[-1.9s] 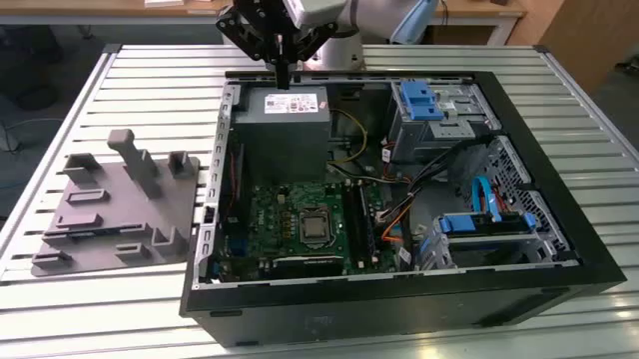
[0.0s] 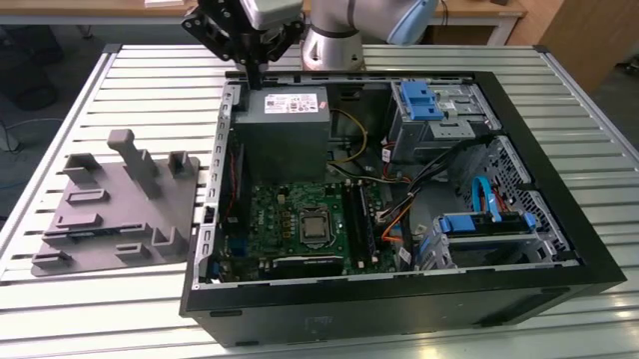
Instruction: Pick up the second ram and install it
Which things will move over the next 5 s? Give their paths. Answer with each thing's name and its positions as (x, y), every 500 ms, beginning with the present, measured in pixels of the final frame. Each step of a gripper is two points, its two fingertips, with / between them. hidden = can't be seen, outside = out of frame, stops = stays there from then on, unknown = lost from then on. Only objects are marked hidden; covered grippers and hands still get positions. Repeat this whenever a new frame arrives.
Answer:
gripper: (257, 89)/(257, 89) (239, 90)/(239, 90) (221, 91)/(221, 91) (209, 92)/(209, 92) (199, 92)/(199, 92) (189, 93)/(189, 93) (180, 93)/(180, 93) (171, 93)/(171, 93) (161, 94)/(160, 94) (150, 95)/(150, 95) (140, 96)/(140, 96)

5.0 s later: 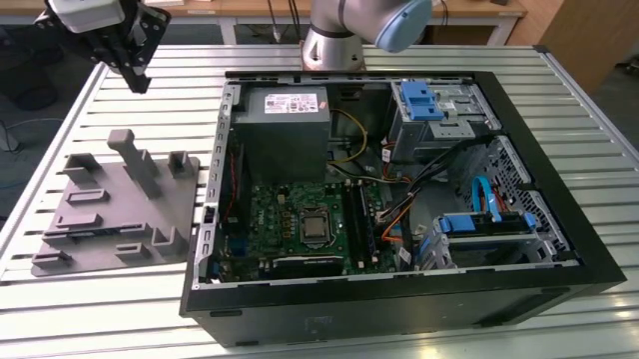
gripper: (140, 96)/(140, 96) (133, 98)/(133, 98) (121, 103)/(121, 103) (110, 108)/(110, 108) (101, 114)/(101, 114) (93, 121)/(93, 121) (87, 126)/(87, 126) (81, 131)/(81, 131) (75, 136)/(75, 136) (69, 141)/(68, 141) (62, 145)/(62, 145)

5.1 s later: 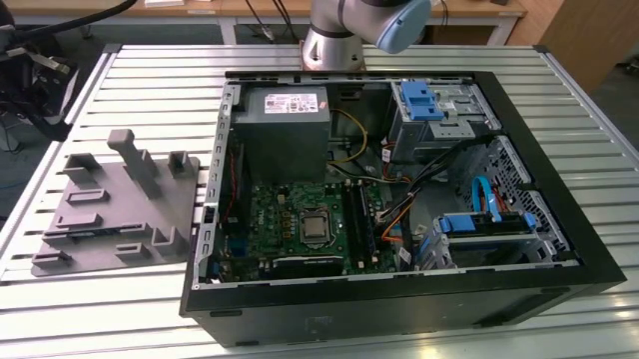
gripper: (61, 146)/(61, 146) (55, 149)/(54, 149) (48, 153)/(48, 153) (42, 156)/(42, 156) (38, 159)/(38, 159) (34, 162)/(34, 162) (30, 166)/(30, 166) (32, 171)/(31, 171) (36, 178)/(36, 178) (40, 184)/(40, 184) (45, 189)/(45, 189)

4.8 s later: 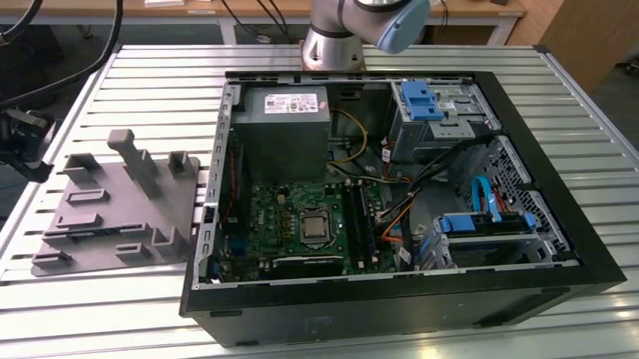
gripper: (43, 187)/(43, 187) (48, 192)/(47, 192) (52, 197)/(52, 197) (56, 201)/(56, 201) (60, 205)/(60, 205) (63, 209)/(63, 209) (65, 212)/(65, 212) (68, 215)/(67, 215) (70, 218)/(70, 218) (73, 221)/(73, 221) (76, 223)/(76, 223)

